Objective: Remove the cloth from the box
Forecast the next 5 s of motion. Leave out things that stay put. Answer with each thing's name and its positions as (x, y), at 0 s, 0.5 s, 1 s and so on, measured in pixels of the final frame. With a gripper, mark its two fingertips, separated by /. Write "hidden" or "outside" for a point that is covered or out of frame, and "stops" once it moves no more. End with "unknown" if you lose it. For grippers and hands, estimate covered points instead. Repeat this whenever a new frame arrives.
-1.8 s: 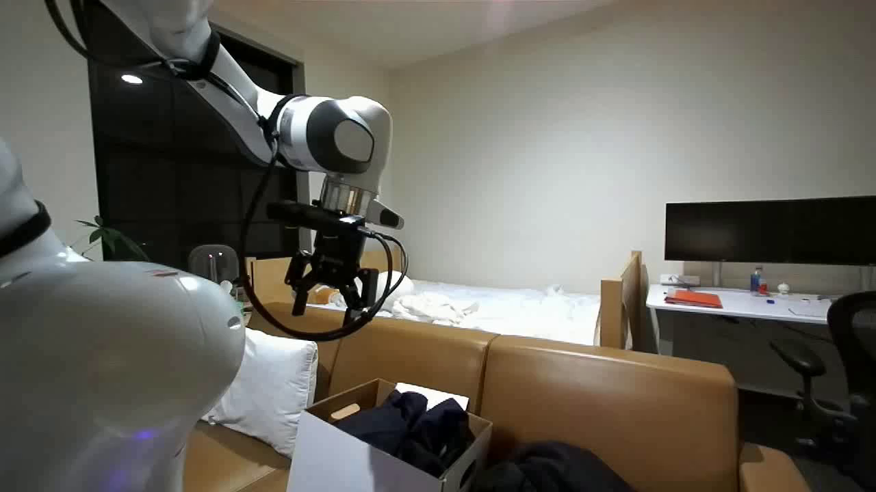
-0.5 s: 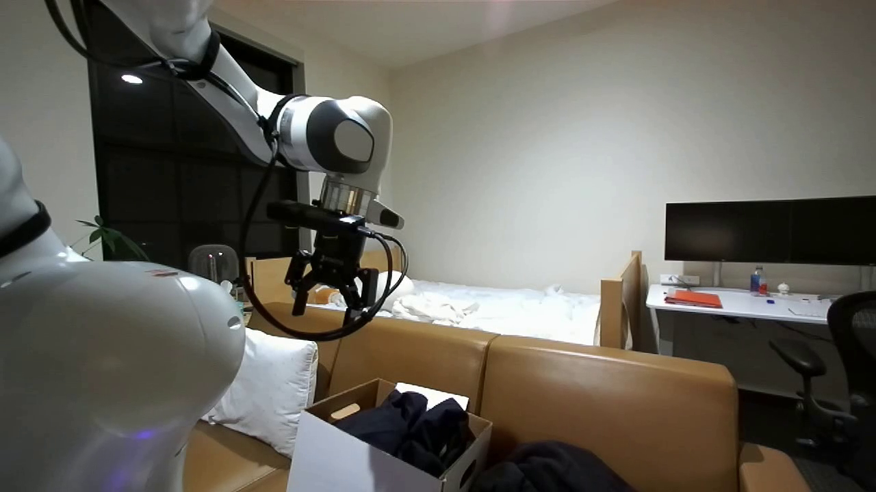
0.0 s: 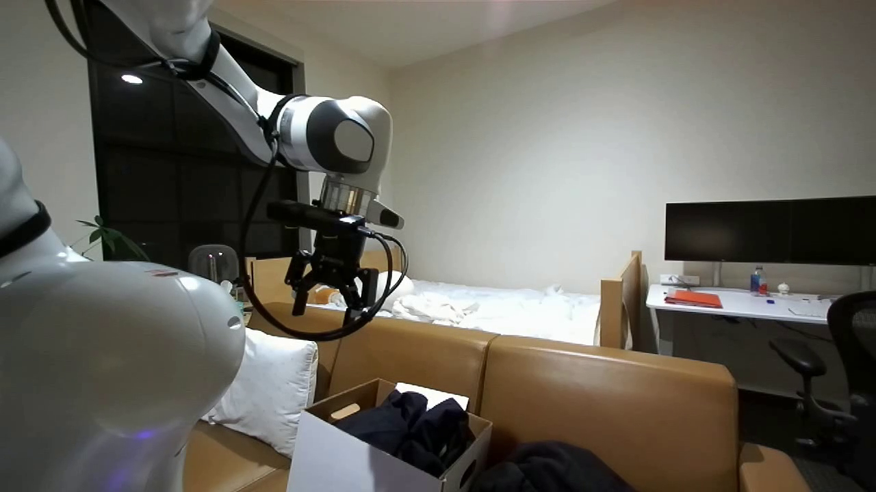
gripper: (345, 331)/(300, 317) (345, 331)/(300, 317) (345, 331)/(300, 317) (359, 323)/(316, 312) (374, 294)/(336, 294) (383, 276)/(348, 278) (384, 276)/(349, 278) (415, 303)/(385, 304) (417, 316)/(388, 316) (423, 328)/(394, 330) (432, 351)/(404, 353)

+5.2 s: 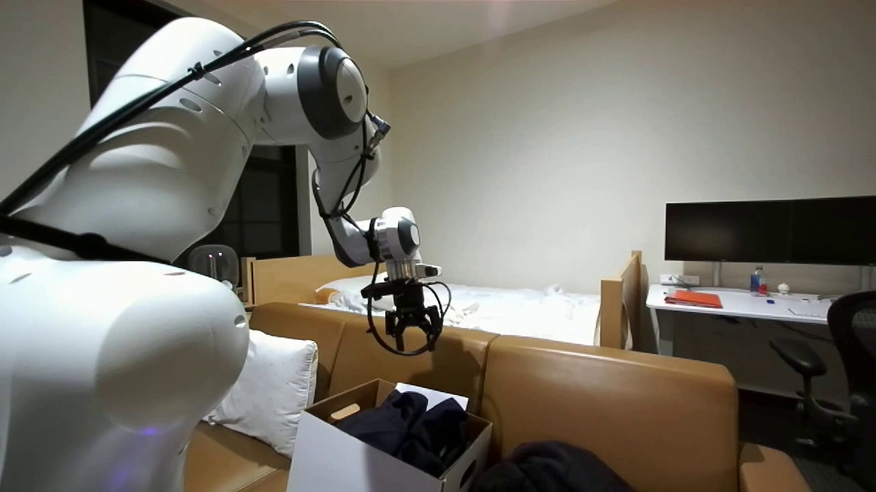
dark navy cloth: (405, 435) (405, 435) (405, 435) (407, 438) (408, 441) (409, 441) (409, 440) (401, 398) (394, 356) (394, 317) (427, 292)
gripper: (431, 350)/(403, 351) (414, 380)/(385, 381) (416, 406)/(387, 404) (418, 442)/(389, 438) (412, 454)/(393, 451) (406, 454)/(401, 453) (403, 435)/(400, 434) (389, 364)/(387, 364) (376, 292)/(374, 293) (376, 218)/(375, 218) (378, 210)/(376, 210)

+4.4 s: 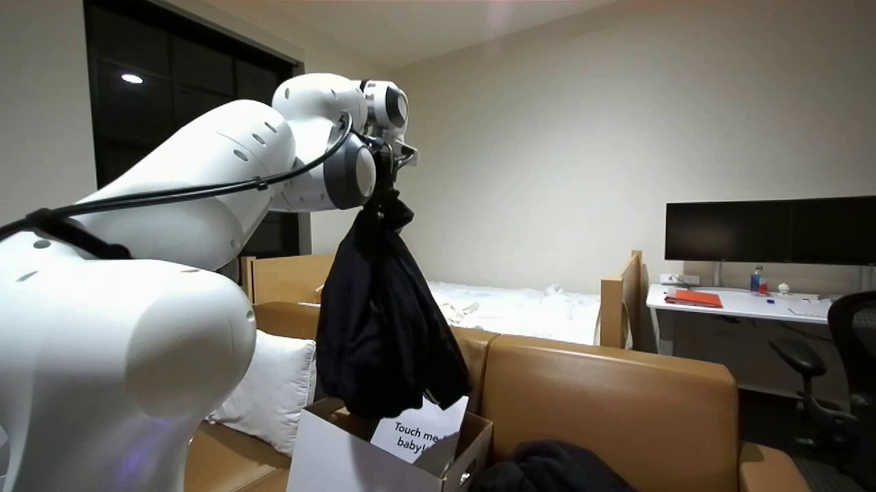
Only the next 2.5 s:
dark navy cloth: (387, 323) (421, 297) (454, 271) (516, 251) (614, 282) (632, 446)
gripper: (375, 232)/(373, 233) (377, 208)/(375, 208) (413, 191)/(411, 191) (491, 155)/(489, 155) (585, 130)/(583, 130) (606, 120)/(599, 116)

